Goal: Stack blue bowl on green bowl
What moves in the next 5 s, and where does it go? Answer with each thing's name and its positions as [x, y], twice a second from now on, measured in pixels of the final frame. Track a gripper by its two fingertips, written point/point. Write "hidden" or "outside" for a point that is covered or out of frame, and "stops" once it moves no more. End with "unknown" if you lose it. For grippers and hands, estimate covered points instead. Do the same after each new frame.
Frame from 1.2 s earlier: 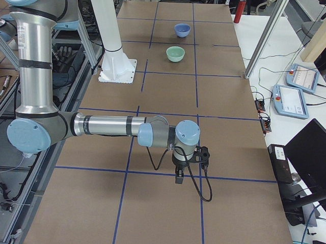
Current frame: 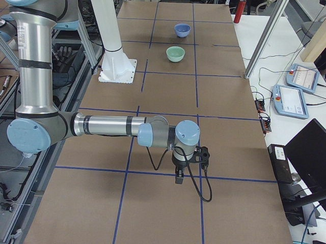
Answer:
blue bowl: [182, 30] [182, 30] [182, 30] [182, 30] [182, 30] [181, 25] [180, 32] [179, 43] [178, 50] stops
robot's left gripper: outside/[179, 2] [182, 11]/[182, 15] [181, 21]/[182, 25] [180, 26]/[180, 28] [180, 27]/[180, 27] [179, 21]/[179, 21] [176, 28]/[176, 29] [174, 42]/[175, 42] [174, 46]/[174, 47] stops

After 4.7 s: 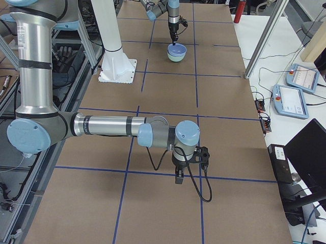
robot's left gripper: [173, 47]/[173, 47] [172, 47]/[172, 48] [172, 47]/[173, 48] [172, 34]/[174, 38] [180, 11]/[178, 15] outside/[176, 1] outside stops

